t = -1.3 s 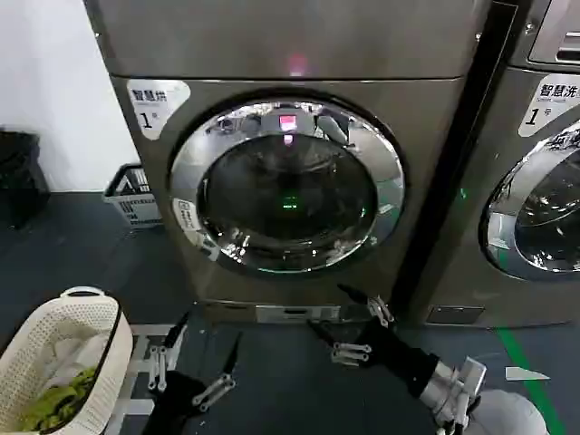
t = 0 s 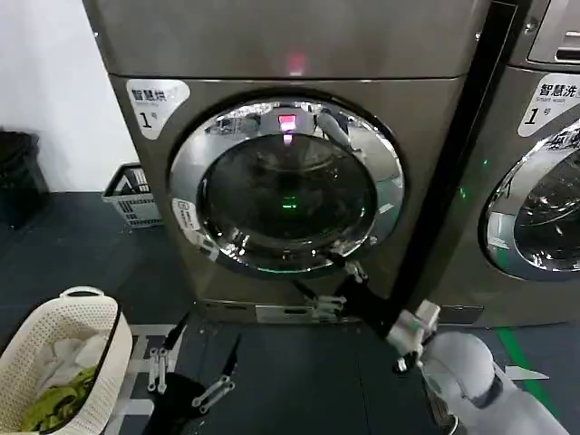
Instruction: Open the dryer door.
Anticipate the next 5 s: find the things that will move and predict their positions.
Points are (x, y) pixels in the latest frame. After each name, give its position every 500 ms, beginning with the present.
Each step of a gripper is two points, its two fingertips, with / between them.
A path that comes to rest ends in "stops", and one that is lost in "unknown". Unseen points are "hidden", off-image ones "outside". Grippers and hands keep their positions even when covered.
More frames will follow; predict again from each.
robot's left gripper: (193, 320)/(239, 340) (193, 320)/(239, 341) (193, 320)/(239, 340) (193, 320)/(239, 340) (192, 320)/(238, 340) (191, 320)/(236, 339) (190, 320)/(236, 339) (190, 321)/(236, 340) (189, 321)/(235, 340) (188, 319)/(234, 338) (183, 315)/(229, 333)
robot's right gripper: (290, 278)/(314, 251) (273, 256)/(297, 230) (259, 247)/(282, 223) (237, 241)/(260, 216) (216, 239)/(239, 214) (194, 238)/(216, 213) (182, 239)/(204, 214) (177, 239)/(198, 214) (169, 243)/(188, 217) (169, 257)/(184, 228) (175, 282)/(185, 249)

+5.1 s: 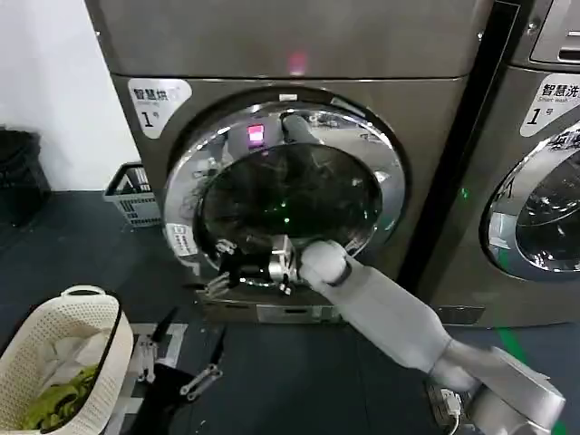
round chrome and glass dryer door: (285, 195) (283, 208) (282, 221) (282, 230) (284, 235) (289, 245) (307, 267) (351, 290) (428, 305) (500, 301) (523, 283)
robot's left gripper: (181, 313)/(226, 331) (154, 298)/(200, 312) (143, 305)/(185, 331) (60, 283)/(109, 309) (93, 248)/(137, 272) (171, 242)/(204, 273) (222, 256)/(250, 293) (292, 268)/(316, 309) (356, 275)/(376, 318) (414, 270)/(434, 314) (436, 266)/(455, 308)
robot's right gripper: (178, 288)/(188, 254) (194, 332)/(193, 290) (213, 355)/(207, 309) (229, 382)/(217, 333) (247, 396)/(235, 343) (312, 368)/(314, 313) (445, 317)/(479, 284) outside outside outside outside

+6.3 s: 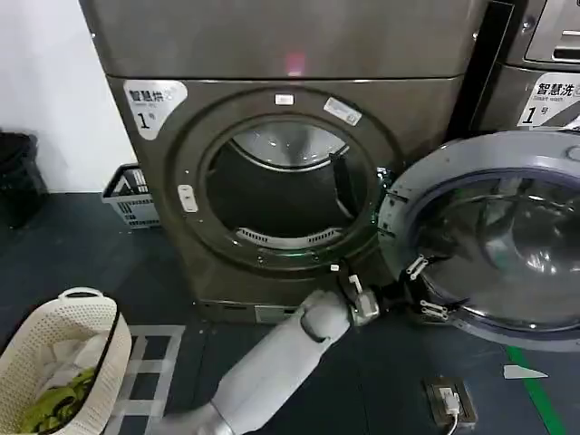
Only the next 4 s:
robot's left gripper: (459, 265)/(476, 305) (492, 276)/(515, 323) (374, 275)/(400, 318) (212, 280)/(245, 301) (110, 295)/(151, 290) (59, 333)/(98, 313) (19, 343)/(57, 316) outside/(28, 331) outside/(20, 345)

